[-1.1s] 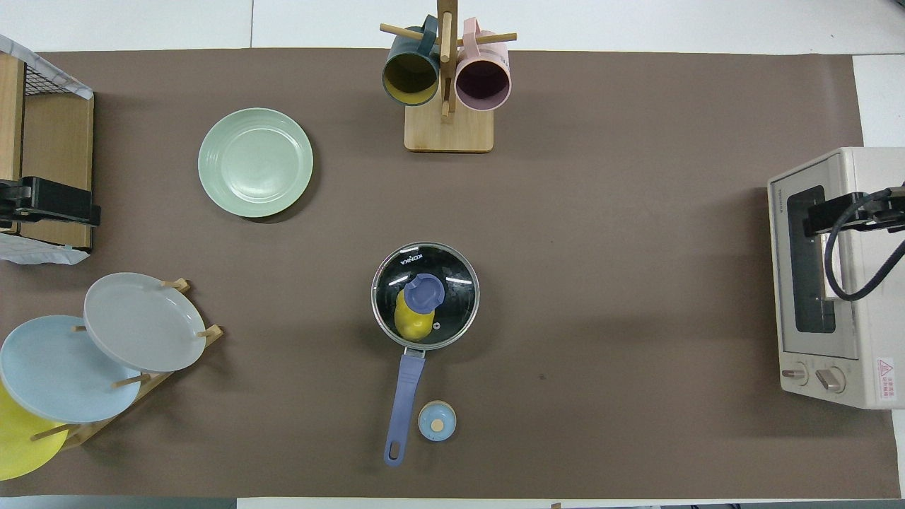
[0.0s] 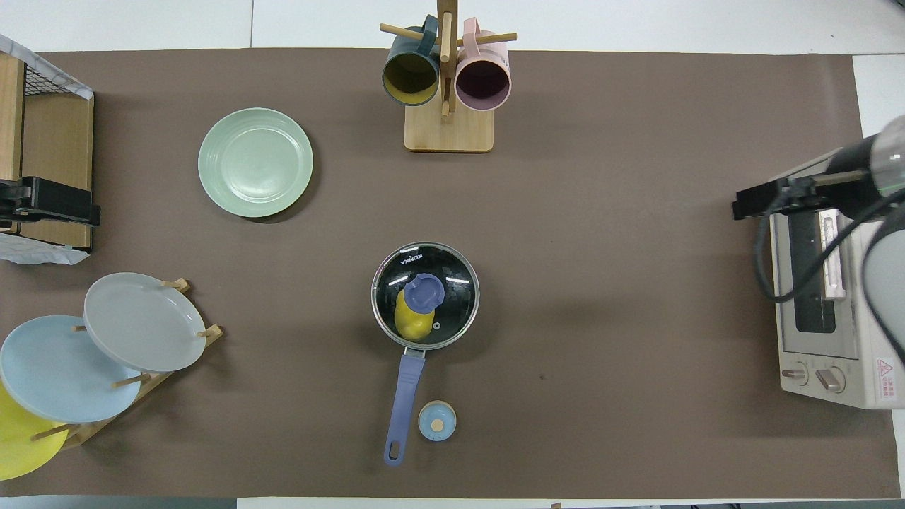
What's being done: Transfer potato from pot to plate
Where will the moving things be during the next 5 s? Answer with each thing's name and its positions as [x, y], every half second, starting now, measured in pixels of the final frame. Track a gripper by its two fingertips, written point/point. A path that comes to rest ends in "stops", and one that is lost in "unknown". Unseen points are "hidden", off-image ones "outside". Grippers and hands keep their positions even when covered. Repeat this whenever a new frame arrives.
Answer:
glass lid with blue knob: [426, 296] [426, 296] [426, 296] [426, 296] [426, 296] [426, 296] [456, 272] [551, 225] [645, 239] [649, 255] [648, 256]
robot's left gripper: [92, 214]/[9, 216] [89, 202]/[5, 204] [87, 196]/[3, 199] [97, 193]/[13, 194] [88, 192]/[2, 193] [85, 197]/[0, 199] [91, 208]/[7, 209] [258, 245]/[184, 250] [426, 274]/[370, 275] [438, 291]/[386, 290] [438, 302]/[387, 300]
robot's right gripper: [791, 202]/[720, 209] [538, 215]/[473, 220] [454, 257]/[395, 264] [454, 282]/[398, 291] [456, 285]/[403, 293] [446, 287]/[408, 293] [479, 250]/[439, 258] [618, 193]/[579, 205] [672, 224]/[637, 233] [673, 242]/[638, 251] [735, 208]/[672, 223]

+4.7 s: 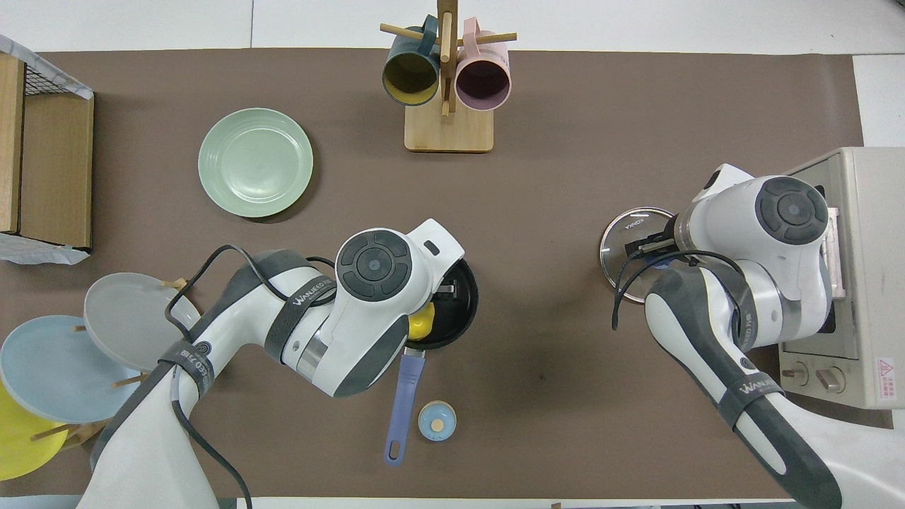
yellow potato: [413, 312] [413, 312] [415, 312] [403, 300] [346, 251] [290, 201] [248, 164] [254, 166] [253, 157] stops
robot's left gripper: [439, 296]/[387, 295] [438, 305]/[387, 303] [434, 309]/[398, 308] [427, 300]/[394, 300] [334, 217]/[293, 224] [222, 144]/[185, 148] [260, 158]/[229, 161] [265, 162]/[234, 164] [260, 142]/[214, 145] [183, 133]/[117, 138] [104, 205]/[19, 211]
robot's right gripper: [690, 226]/[638, 240] [804, 208]/[730, 221] [842, 230]/[766, 239] [851, 229]/[775, 236] [857, 227]/[780, 234] [861, 227]/[784, 233] [866, 227]/[789, 233] [884, 230]/[806, 233] stops

